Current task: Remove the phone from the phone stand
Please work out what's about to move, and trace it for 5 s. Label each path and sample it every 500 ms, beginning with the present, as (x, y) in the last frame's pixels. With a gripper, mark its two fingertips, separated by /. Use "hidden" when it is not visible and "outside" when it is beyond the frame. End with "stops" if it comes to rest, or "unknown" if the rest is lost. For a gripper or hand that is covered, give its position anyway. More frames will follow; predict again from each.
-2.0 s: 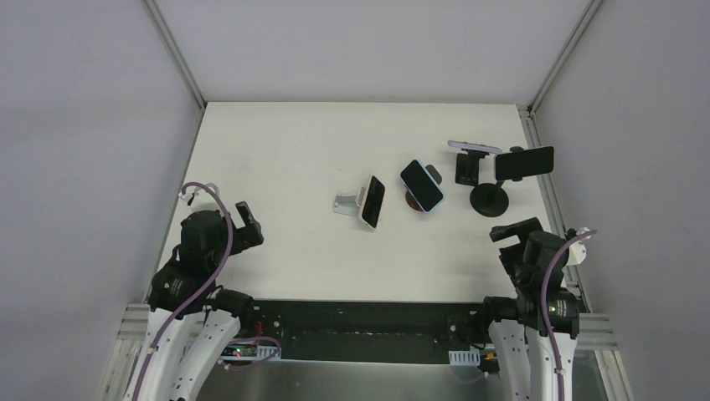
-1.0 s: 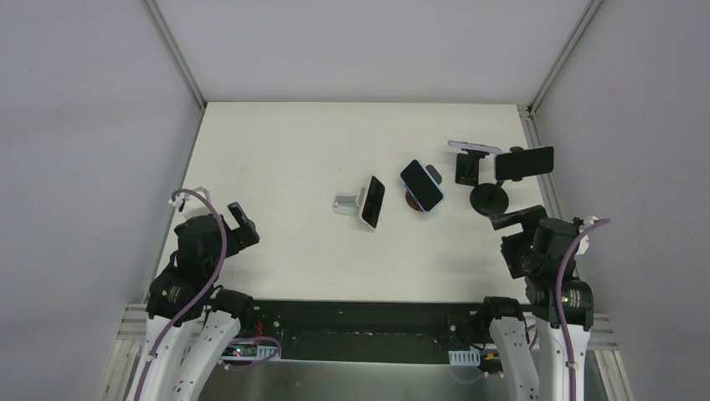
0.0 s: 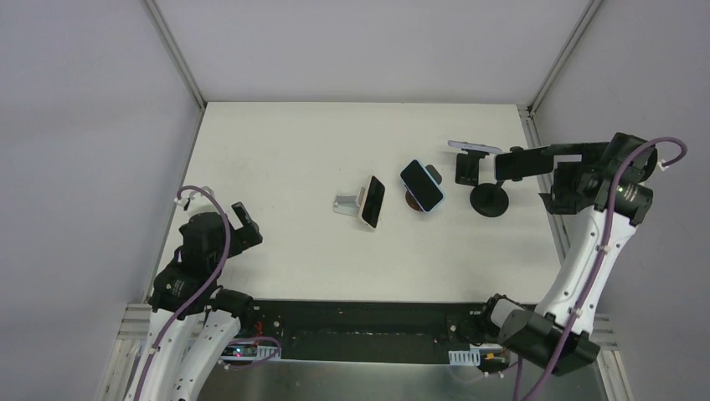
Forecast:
black phone: (524, 163) (524, 163) (524, 163) (524, 163) (524, 163) (524, 163) (524, 163) (525, 164) (478, 175) (434, 189) (392, 200)
black round-base phone stand: (496, 186) (496, 186) (496, 186) (496, 186) (496, 186) (497, 185) (499, 184) (501, 182) (465, 190) (421, 194) (369, 213)
robot's left gripper: (221, 237)/(255, 225) (224, 238)/(258, 226) (223, 238)/(257, 225) (225, 238)/(259, 226) (225, 238)/(258, 225) (226, 238)/(259, 226) (227, 238)/(260, 226) (225, 236)/(259, 225) (238, 211)/(272, 210) (268, 202)/(294, 215) (298, 200)/(314, 230)
robot's right gripper: (545, 154)/(543, 193) (548, 144)/(548, 180) (540, 144)/(540, 179) (519, 145)/(523, 179) (519, 146)/(525, 179) (523, 147)/(529, 178) (524, 148)/(529, 174) (529, 144)/(536, 172) (468, 149)/(491, 165) (416, 183)/(442, 175) (370, 195)/(390, 186)

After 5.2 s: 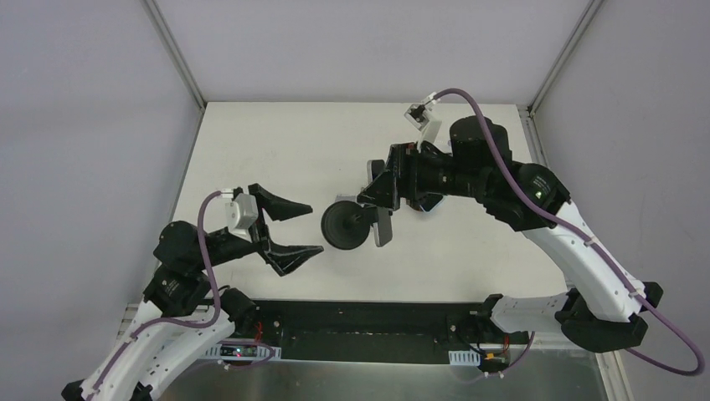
black phone: (379, 203) (365, 202) (361, 201) (361, 207) (362, 216) (366, 222) (374, 220) stops
black round-base phone stand: (353, 222) (334, 230) (329, 232) (328, 245) (328, 256) (347, 262) (366, 255) (373, 240) stops
robot's left gripper: (312, 207)/(323, 243) (336, 207)/(347, 247) (346, 215)/(349, 225) (349, 229)/(351, 235) (350, 248)/(351, 254) (335, 217)/(345, 258) (285, 208)/(312, 229) (275, 213)/(303, 229) (276, 215)/(305, 231) (280, 216)/(309, 232) (282, 217)/(311, 234)
robot's right gripper: (360, 196)/(378, 190) (345, 195)/(362, 193) (341, 196)/(356, 194) (345, 202)/(355, 190) (347, 235)/(348, 199) (348, 241)/(351, 205) (362, 211)/(383, 191) (367, 202)/(392, 192) (361, 210)/(385, 198) (356, 206)/(389, 193) (361, 207)/(395, 193)

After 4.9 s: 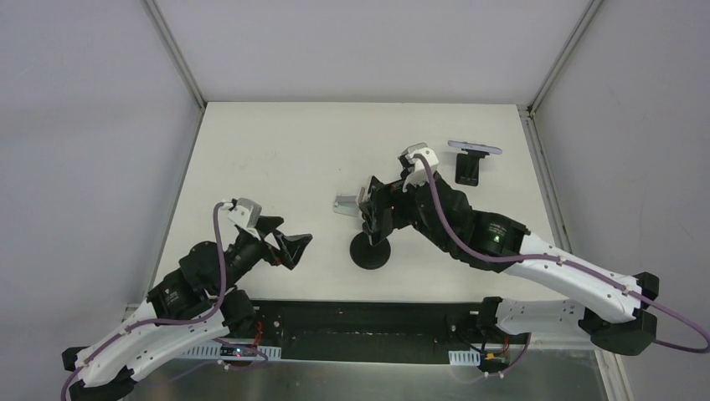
robot's left gripper: (282, 217)/(310, 234) (282, 218)/(311, 235) (286, 221)/(315, 237) (288, 221)/(316, 238) (290, 222)/(318, 239) (292, 223)/(320, 240) (296, 220)/(324, 237) (310, 213)/(336, 234) (335, 208)/(359, 231) (355, 204)/(377, 228) (364, 207)/(383, 232)
robot's right gripper: (361, 204)/(395, 191) (367, 211)/(399, 198) (360, 220)/(389, 202) (365, 215)/(393, 196) (365, 220)/(389, 198) (361, 217)/(384, 196) (360, 215)/(382, 195) stops

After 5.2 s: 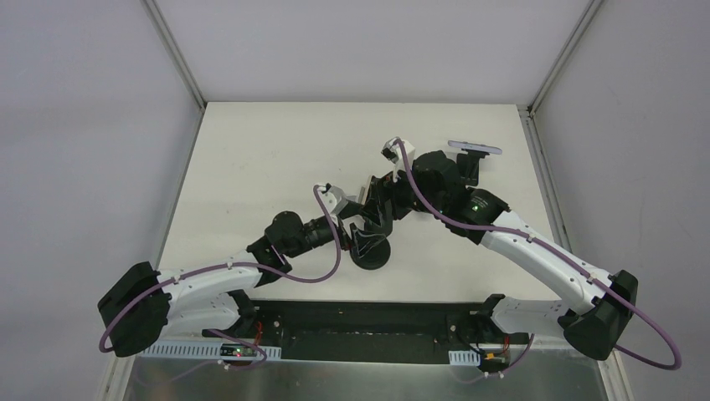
robot's left gripper: (367, 206)/(384, 232) (378, 217)/(388, 241) (381, 220)/(388, 238) (379, 219)/(386, 237) (375, 220)/(382, 238) (373, 222)/(379, 240) (371, 224)/(378, 242) (371, 228)/(376, 246) (372, 231)/(376, 250) (369, 224)/(377, 245) (369, 221)/(376, 238)
robot's right gripper: (360, 211)/(379, 197) (358, 215)/(377, 200) (359, 216)/(378, 201) (358, 211)/(379, 198) (355, 212)/(374, 197) (351, 217)/(367, 196) (355, 219)/(368, 197) (359, 225)/(368, 203) (359, 228)/(370, 207) (352, 219)/(370, 202) (350, 216)/(372, 202)

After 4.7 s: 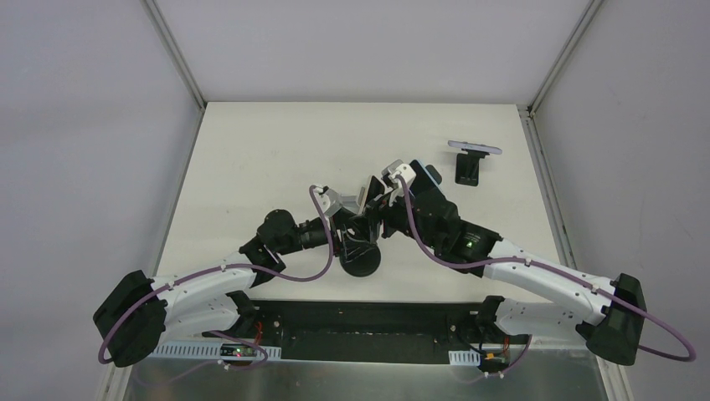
black phone: (368, 217) (369, 216) (372, 215) (373, 214) (374, 216) (375, 218) (376, 220) (377, 224) (377, 226) (376, 221) (339, 185)
robot's left gripper: (369, 222)/(377, 242) (370, 221)/(377, 236) (372, 219)/(378, 235) (372, 219)/(378, 234) (373, 221)/(378, 237) (372, 223)/(377, 241) (370, 222)/(377, 253) (364, 224)/(371, 256) (355, 223)/(362, 255) (337, 216)/(351, 242) (256, 219)/(280, 229)
robot's right gripper: (351, 217)/(371, 202) (351, 214)/(373, 201) (348, 209)/(368, 193) (349, 210)/(363, 191) (357, 216)/(369, 196) (360, 221)/(370, 201) (358, 224)/(368, 204) (359, 231)/(366, 210) (359, 229)/(367, 210) (359, 219)/(369, 202) (323, 171)/(348, 167)

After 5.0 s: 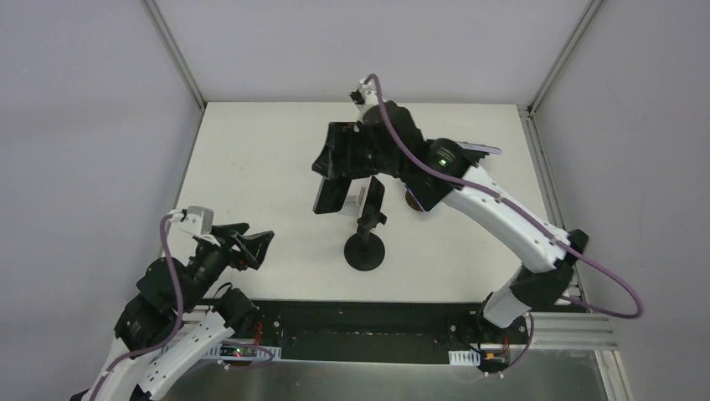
black phone: (335, 182) (312, 212) (303, 220) (300, 222) (303, 229) stops
robot's left gripper: (247, 222)/(271, 230) (222, 234)/(246, 235) (220, 237)/(245, 238) (218, 237)/(243, 238) (217, 238)/(242, 239) (217, 238)/(242, 239) (217, 238)/(242, 239) (216, 238)/(242, 239) (216, 238)/(242, 239) (216, 238)/(242, 238) (215, 238)/(247, 239)
robot's right gripper: (316, 166)/(342, 163) (298, 199)/(324, 198) (289, 208)/(313, 207) (287, 209)/(311, 208) (294, 217)/(316, 216) (292, 215)/(315, 214) (292, 215)/(314, 213) (292, 215)/(315, 213) (291, 215)/(315, 213) (295, 211)/(320, 208) (300, 166)/(331, 162)

